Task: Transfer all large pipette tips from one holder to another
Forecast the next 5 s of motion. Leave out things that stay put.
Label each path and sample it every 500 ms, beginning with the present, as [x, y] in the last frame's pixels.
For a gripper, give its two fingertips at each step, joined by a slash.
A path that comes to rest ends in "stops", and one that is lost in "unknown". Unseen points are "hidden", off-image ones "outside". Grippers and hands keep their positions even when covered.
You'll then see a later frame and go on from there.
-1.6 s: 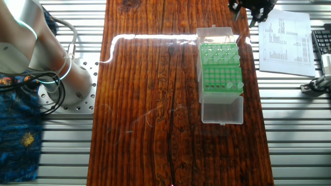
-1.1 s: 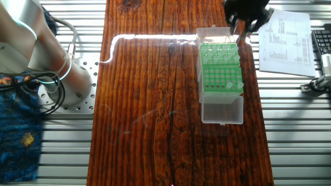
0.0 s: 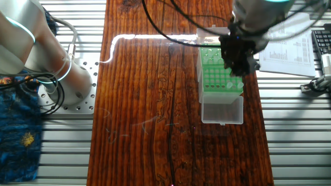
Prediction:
gripper: [228, 71]/[231, 76] [229, 80]/[231, 86] [229, 83]/[231, 88] [227, 83]/[229, 88] [225, 79]/[229, 90] [226, 82]/[228, 88] [226, 82]/[228, 88] [226, 83]/[228, 88] [227, 83]/[228, 86] [229, 78]/[230, 81] [231, 71]/[232, 73]

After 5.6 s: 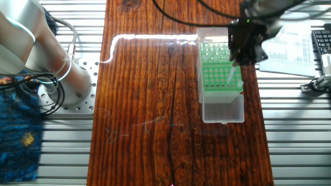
clear large pipette tip: [230, 77] [230, 64] [229, 47] [228, 16] [217, 20] [215, 23] [213, 26] [211, 29] [210, 30] [209, 32] [208, 33]
gripper: [232, 60]/[234, 63] [232, 47]/[234, 49] [230, 27]/[232, 30] [229, 2]/[231, 4] [216, 8]/[218, 10] [208, 9]/[211, 11] [208, 11]/[210, 12] [209, 15]/[212, 16] [209, 16]/[211, 17] [207, 18]/[209, 19] [207, 18]/[209, 20]

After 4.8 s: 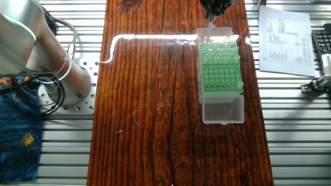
clear large pipette tip: [209, 33] [209, 34] [209, 34] [210, 34] [209, 47] stops
gripper: [208, 18]/[210, 19] [208, 18]/[210, 20] [208, 19]/[210, 21] [208, 20]/[210, 21] [208, 19]/[212, 22] [209, 23]/[214, 27] [216, 40]/[221, 44] [224, 55]/[228, 60] [238, 66]/[242, 70] [237, 70]/[241, 75] [237, 74]/[240, 79]

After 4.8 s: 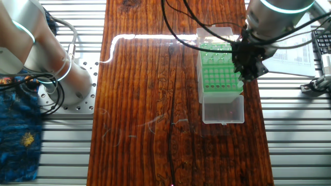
gripper: [237, 72]/[240, 77] [238, 76]/[240, 81] [238, 78]/[241, 83] [237, 79]/[240, 84] [237, 79]/[240, 84] [238, 79]/[241, 84] [239, 77]/[242, 82] [240, 76]/[243, 81] [241, 76]/[244, 82] [242, 77]/[245, 82] [238, 79]/[241, 84]

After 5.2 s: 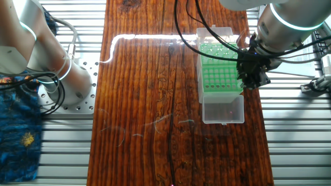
clear large pipette tip: [239, 86] [239, 86] [239, 86] [239, 86] [239, 86] [238, 85] [238, 83] [238, 81] [237, 78] [237, 75] [238, 74]
gripper: [239, 79]/[242, 85] [239, 81]/[242, 86] [239, 82]/[241, 87] [239, 82]/[242, 87] [240, 83]/[241, 86] [239, 80]/[241, 82] [238, 77]/[240, 79] [240, 74]/[242, 76] [241, 69]/[242, 71] [239, 65]/[241, 68] [240, 65]/[243, 68]

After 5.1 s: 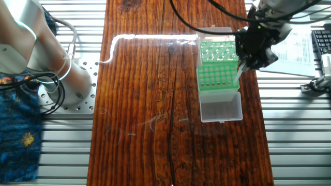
clear large pipette tip: [238, 74] [239, 73] [239, 74] [239, 74] [239, 74] [239, 73] [245, 75] [251, 74] [253, 70] [254, 64] [252, 59]
gripper: [240, 66]/[242, 68] [240, 66]/[242, 68] [241, 68]/[243, 70] [240, 68]/[243, 70] [240, 68]/[243, 70] [241, 68]/[243, 70] [245, 68]/[247, 70] [256, 66]/[258, 68] [256, 62]/[258, 64] [257, 55]/[259, 58] [257, 48]/[259, 50]

